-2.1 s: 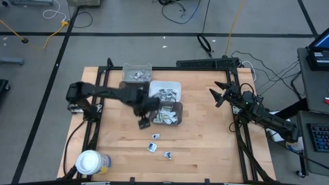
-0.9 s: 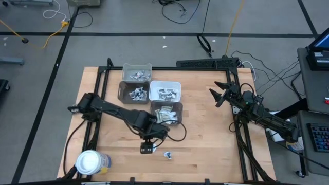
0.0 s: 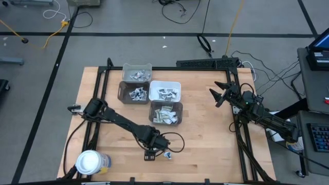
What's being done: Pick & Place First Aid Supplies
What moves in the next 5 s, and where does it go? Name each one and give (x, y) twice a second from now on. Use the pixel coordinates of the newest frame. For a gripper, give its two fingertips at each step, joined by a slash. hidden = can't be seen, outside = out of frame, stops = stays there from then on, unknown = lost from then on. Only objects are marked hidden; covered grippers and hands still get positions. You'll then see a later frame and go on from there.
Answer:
blue and white wipe packet: hidden hidden hidden hidden (142, 136) hidden hidden (136, 93) stops
robot's left gripper: (152, 143)/(152, 152) (152, 143)/(152, 152) (151, 146)/(151, 146) (146, 144)/(146, 145) (136, 137)/(136, 137) (144, 112)/(144, 112) (138, 88)/(138, 88) (137, 91)/(137, 91) (138, 91)/(140, 93) (137, 89)/(143, 94) (136, 86)/(141, 91)

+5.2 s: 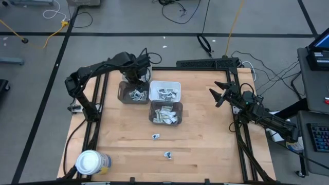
small blue and white packet: (156, 136) (156, 136) (156, 136) hidden hidden hidden hidden hidden hidden hidden (144, 102)
robot's left gripper: (135, 84)/(140, 89) (141, 95)/(144, 101) (143, 119)/(145, 128) (150, 126)/(152, 135) (155, 130)/(156, 139) (156, 132)/(158, 141) (156, 134)/(158, 141) (156, 139)/(156, 140) (154, 136)/(154, 137) (153, 129)/(153, 129) (148, 102)/(148, 102)

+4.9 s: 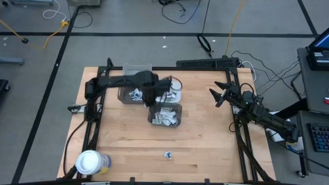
small blue and white packet: (145, 105) (139, 88) (139, 91) stops
robot's left gripper: (149, 107)/(149, 107) (142, 88)/(142, 88) (144, 89)/(144, 89) (143, 93)/(144, 94) (141, 90)/(145, 95) (139, 85)/(144, 90) (144, 96)/(148, 102) (157, 115)/(160, 122) (166, 138)/(167, 147) (168, 149)/(167, 158) (167, 150)/(166, 159)

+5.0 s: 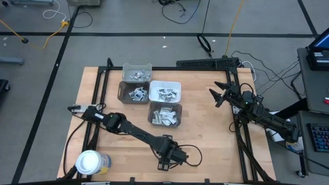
robot's left gripper: (167, 150)/(166, 159) (169, 153)/(168, 162) (169, 154)/(168, 161) (167, 157)/(167, 157) (166, 156)/(166, 156) (164, 149)/(164, 157) (160, 148)/(159, 159) (157, 148)/(156, 158) (158, 149)/(155, 158) (156, 149)/(153, 156) (155, 152)/(155, 153)

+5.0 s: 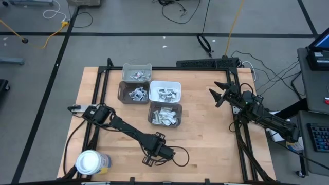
robot's left gripper: (155, 152)/(155, 153) (153, 143)/(153, 143) (148, 129)/(149, 129) (142, 107)/(142, 107) (131, 88)/(131, 88) (130, 90)/(130, 90) (132, 93)/(132, 93) (130, 90)/(137, 93) (133, 78)/(143, 83) (140, 60)/(148, 67) (131, 68)/(136, 76)

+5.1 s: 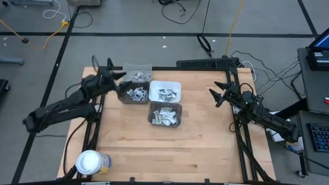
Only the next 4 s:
robot's left gripper: (127, 71)/(133, 80) (123, 83)/(124, 95) (123, 83)/(127, 93) stops

